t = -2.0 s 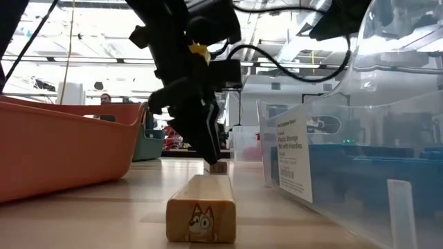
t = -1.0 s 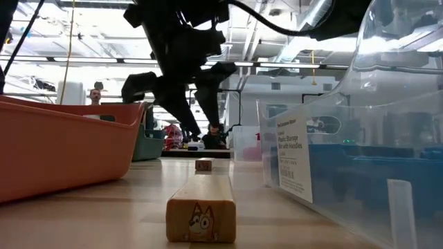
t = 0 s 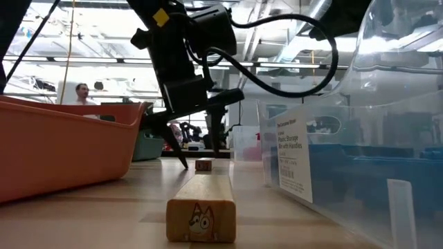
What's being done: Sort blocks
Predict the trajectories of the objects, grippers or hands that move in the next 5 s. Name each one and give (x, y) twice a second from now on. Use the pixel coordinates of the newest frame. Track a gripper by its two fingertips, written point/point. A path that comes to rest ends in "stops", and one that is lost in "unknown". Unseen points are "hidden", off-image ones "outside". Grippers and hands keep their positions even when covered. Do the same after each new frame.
small wooden block: (204, 164) (199, 164) (199, 164) (199, 164) (198, 164) (197, 164) (191, 154) (179, 126) hidden hidden hidden
robot's left gripper: (213, 155)/(186, 165) (206, 158)/(185, 165) (195, 159)/(185, 162) (198, 146)/(192, 148) (206, 141)/(186, 146) (201, 162)/(179, 166) (185, 163)/(176, 165) (174, 124)/(165, 127) (132, 108)/(129, 110) (117, 118)/(113, 121) (161, 105)/(148, 108)

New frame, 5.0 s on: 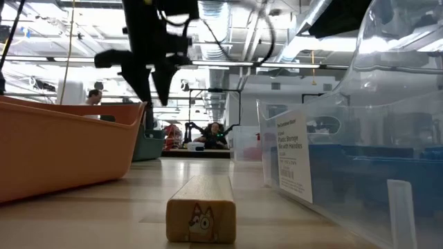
wooden block with cartoon dog: (201, 209) (201, 209) (201, 209) (201, 209) (201, 209) (201, 209) (202, 213) (197, 186) (196, 134) (193, 114) (179, 114)
robot's left gripper: (161, 105)/(148, 108) (177, 73)/(154, 78) (184, 78)/(151, 82) (182, 99)/(132, 102) (211, 98)/(150, 106) (240, 134)/(180, 143) (226, 197)/(165, 207) (189, 206)/(158, 209) (187, 123)/(171, 125) (173, 109)/(166, 111) (169, 103)/(166, 104)
robot's right gripper: (309, 31)/(315, 32) (308, 31)/(315, 32) (308, 32)/(314, 34) (308, 33)/(315, 35) (315, 40)/(322, 42) (334, 51)/(341, 52) (335, 53)/(342, 54) (334, 51)/(341, 52) (334, 51)/(341, 52) (334, 50)/(341, 51) (337, 45)/(343, 47)

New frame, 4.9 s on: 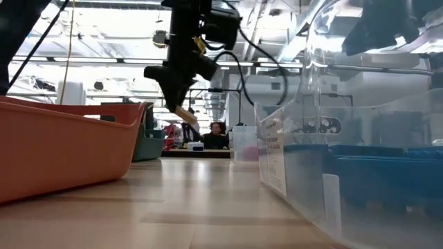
wooden block with cartoon dog: (185, 115) (157, 111) hidden hidden hidden hidden hidden hidden hidden hidden hidden
robot's left gripper: (172, 108)/(168, 109) (152, 93)/(151, 95) (128, 119)/(127, 123) (140, 116)/(138, 123) (153, 88)/(155, 92) (180, 57)/(182, 57) (185, 14)/(179, 3) (171, 1)/outside (129, 22)/outside outside (90, 15)/outside
robot's right gripper: (336, 46)/(343, 48) (334, 42)/(341, 46) (333, 42)/(339, 46) (332, 43)/(339, 46) (332, 43)/(339, 46) (334, 42)/(340, 45) (323, 16)/(330, 19) (330, 5)/(337, 14) outside outside outside/(336, 14)

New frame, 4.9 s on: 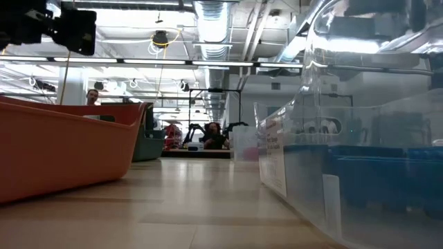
robot's left gripper: (93, 12)/outside (90, 25)/(51, 7) (93, 62)/(61, 50) (74, 65)/(40, 50) (61, 70)/(25, 57) (33, 55)/outside (31, 30)/outside (31, 34)/outside (64, 50)/(25, 36) (91, 63)/(69, 53) (112, 77)/(106, 72)
robot's right gripper: outside/(342, 5) (289, 3)/(297, 18) outside (290, 20)/(288, 35) (336, 26)/(327, 40) (364, 26)/(350, 39) (369, 87)/(357, 97) (382, 126)/(369, 132) (386, 133)/(373, 138) (352, 119)/(346, 125) (326, 87)/(328, 94)

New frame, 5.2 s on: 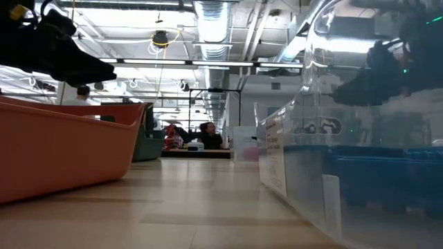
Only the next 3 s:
robot's right gripper: (328, 94)/(330, 100) (337, 78)/(338, 85) stops

